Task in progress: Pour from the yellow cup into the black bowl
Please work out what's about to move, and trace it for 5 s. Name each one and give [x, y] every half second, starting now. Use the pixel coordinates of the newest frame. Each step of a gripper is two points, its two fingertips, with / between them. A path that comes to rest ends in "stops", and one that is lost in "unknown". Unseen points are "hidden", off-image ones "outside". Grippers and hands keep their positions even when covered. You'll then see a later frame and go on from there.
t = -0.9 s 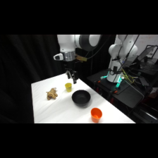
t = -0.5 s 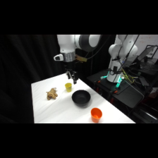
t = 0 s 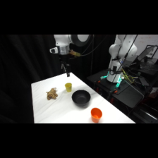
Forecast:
yellow cup: [69, 87] [69, 87] [69, 87] [69, 87] [68, 88] [68, 88] [70, 87] [72, 85] [76, 85] [81, 89] [87, 94]
gripper: [64, 72]/[68, 76] [65, 76]/[68, 81] [66, 81]/[68, 86] [68, 84]/[69, 89] [69, 88]/[70, 91] [68, 89]/[68, 89] [65, 85]/[65, 85] [68, 81]/[68, 81] [77, 86]/[77, 86] [86, 91]/[86, 91] [92, 93]/[92, 93]

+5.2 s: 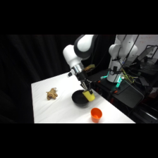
yellow cup: [89, 96] [87, 97] [86, 97] [80, 93] [75, 88] [68, 83] [62, 77] [64, 81] [65, 84] stops
gripper: [91, 93]/[92, 93] [88, 95]/[89, 95] [86, 95]/[86, 95] [81, 91]/[81, 91] [77, 87]/[77, 87] [68, 84]/[68, 84] [62, 78]/[62, 78] [64, 82]/[64, 83] [65, 85]/[64, 85] [65, 85]/[65, 87] [64, 82]/[62, 86]

